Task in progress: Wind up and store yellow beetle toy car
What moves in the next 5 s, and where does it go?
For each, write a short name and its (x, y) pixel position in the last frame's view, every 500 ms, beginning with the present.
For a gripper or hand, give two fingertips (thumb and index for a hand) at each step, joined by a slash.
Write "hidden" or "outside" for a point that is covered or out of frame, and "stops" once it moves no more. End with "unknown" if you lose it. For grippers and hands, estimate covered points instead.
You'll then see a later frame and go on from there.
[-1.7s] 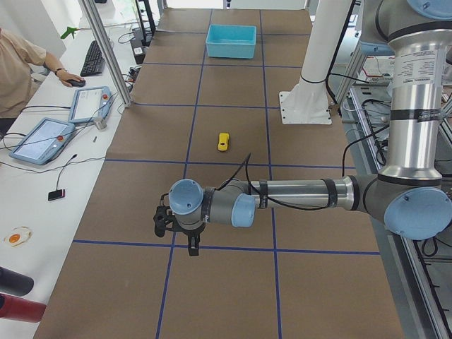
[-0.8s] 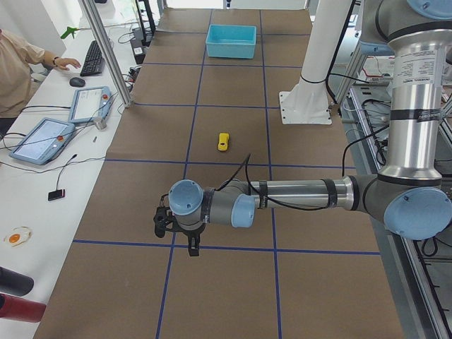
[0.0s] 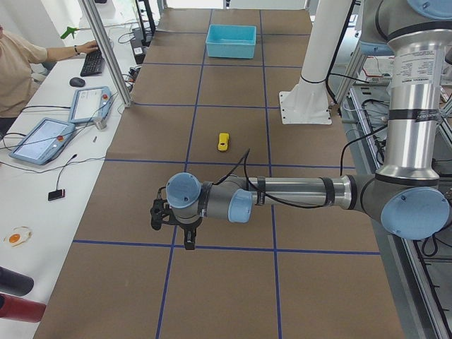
hand on the right: (93, 47)/(99, 46) (93, 47)/(99, 46) (93, 47)/(99, 47) (88, 56)/(95, 57) (82, 69)/(89, 71) (77, 78)/(85, 81) (77, 78)/(85, 81) (78, 68)/(86, 67) (80, 60)/(87, 56) (80, 60)/(88, 58) (44, 46)/(46, 42)
robot's left gripper: (191, 243)/(193, 217) (190, 216)/(195, 193) (194, 182)/(204, 163) (206, 151)/(220, 136) (210, 139)/(226, 128) (214, 135)/(231, 127) (214, 133)/(232, 131) (219, 132)/(236, 132) (213, 133)/(230, 134) (213, 136)/(230, 137) (216, 137)/(232, 137)

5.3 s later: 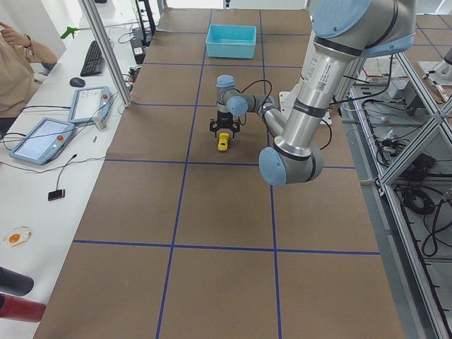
hand on the right: (6, 30)/(0, 23) (4, 33)/(0, 32) (4, 36)/(0, 38) outside outside outside outside outside outside outside outside
robot's left gripper: (216, 137)/(232, 138) (218, 138)/(231, 139) (220, 136)/(229, 136) (219, 131)/(228, 132) (218, 130)/(227, 131) (218, 135)/(227, 136) (218, 139)/(228, 140) (219, 141)/(228, 142) (218, 143)/(228, 144) stops

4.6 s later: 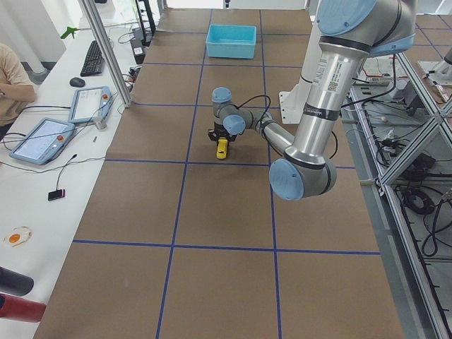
yellow beetle toy car: (222, 149) (222, 150) (222, 152) (222, 153) (221, 154) (221, 155) (221, 157) (220, 159) (220, 160) (220, 161) (221, 152)
robot's left gripper: (218, 145)/(227, 145) (218, 146)/(227, 147) (218, 148)/(227, 148) (217, 149)/(227, 149) (217, 150)/(226, 150) (217, 151)/(226, 151) (217, 152)/(226, 152) (217, 154)/(226, 155) (217, 156)/(226, 156) (216, 158)/(226, 158) (208, 156)/(226, 156)

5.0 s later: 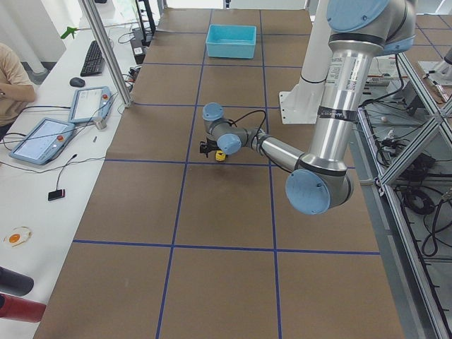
yellow beetle toy car: (221, 152) (225, 120) (228, 89) (229, 83) (230, 78) stops
robot's left gripper: (208, 156)/(226, 156) (206, 156)/(224, 156) (191, 166)/(211, 164) (172, 196)/(191, 186) (167, 227)/(178, 206) (168, 242)/(174, 217) (174, 249)/(179, 224) (180, 254)/(183, 228) stops
robot's right gripper: (228, 10)/(230, 4) (228, 10)/(230, 4) (228, 10)/(230, 4) (228, 10)/(229, 4) (224, 8)/(226, 3) (213, 8)/(212, 3) (212, 29)/(207, 24) (218, 54)/(209, 48) (228, 67)/(216, 63) (236, 73)/(224, 70) (239, 75)/(226, 72)

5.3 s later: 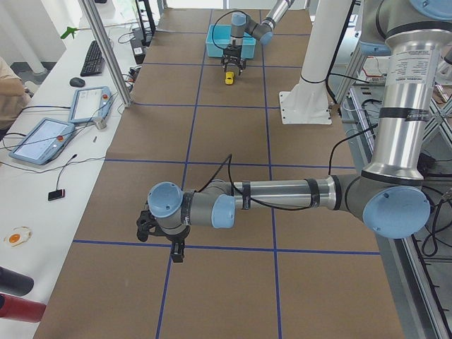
yellow beetle toy car: (230, 78) (230, 78) (229, 78) (228, 78) (227, 77) (226, 73) (224, 55) (224, 39) (225, 31) (229, 31) (228, 36)
robot's right gripper: (239, 77)/(226, 74) (237, 76)/(224, 73) (235, 78)/(222, 74) (234, 79)/(221, 76) (231, 80)/(224, 79) (230, 76)/(223, 74) (225, 58)/(219, 56) (227, 41)/(220, 40) (232, 32)/(225, 31) (233, 34)/(227, 33) (232, 39)/(226, 38)

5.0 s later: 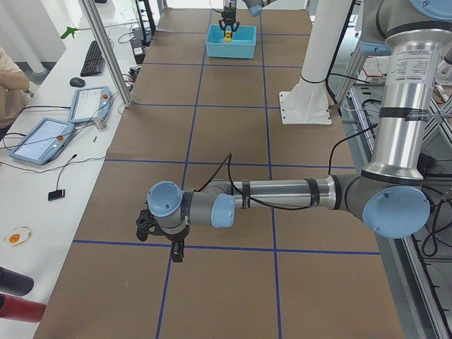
robot's right gripper: (232, 39)/(226, 39) (234, 42)/(228, 41) (235, 44)/(229, 44) (237, 44)/(228, 44) (238, 41)/(225, 41) (232, 32)/(220, 29) (225, 17)/(217, 12) (223, 8)/(222, 3) (225, 8)/(227, 3) stops

